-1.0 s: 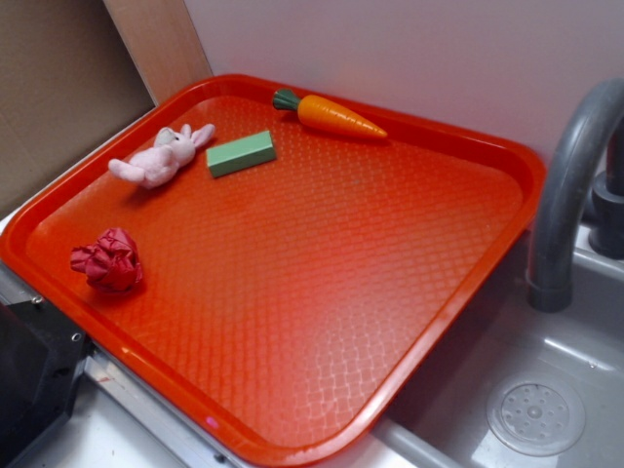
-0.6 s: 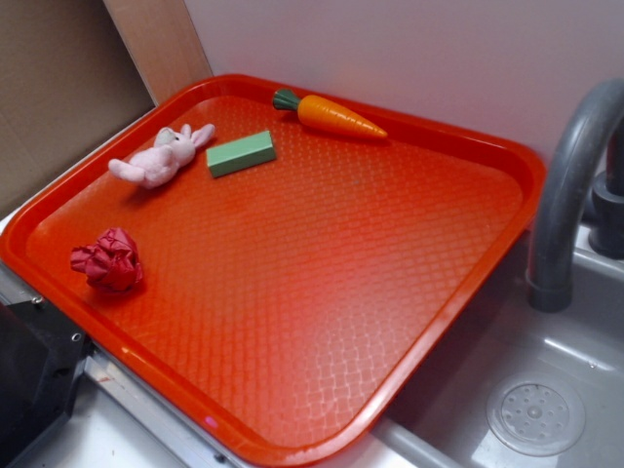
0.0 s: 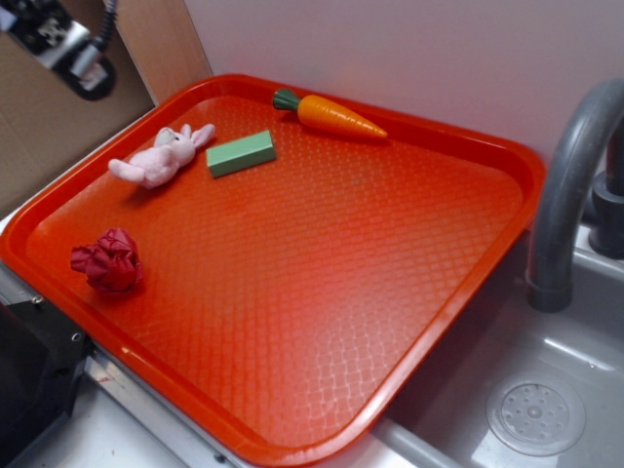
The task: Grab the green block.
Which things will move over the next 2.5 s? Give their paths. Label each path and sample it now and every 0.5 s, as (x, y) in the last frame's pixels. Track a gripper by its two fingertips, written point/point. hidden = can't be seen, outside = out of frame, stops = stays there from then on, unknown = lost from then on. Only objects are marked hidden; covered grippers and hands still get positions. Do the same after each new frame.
green block: (241, 153) (241, 153) (241, 154) (237, 152) (211, 142) (185, 133)
pink plush bunny: (162, 158) (162, 158) (162, 159) (161, 160) (151, 165) (141, 170)
black robot gripper: (98, 92)/(8, 29) (196, 134)/(112, 88) (224, 161)/(157, 112) (243, 181)/(191, 131) (226, 168)/(178, 128) (208, 156)/(166, 124)

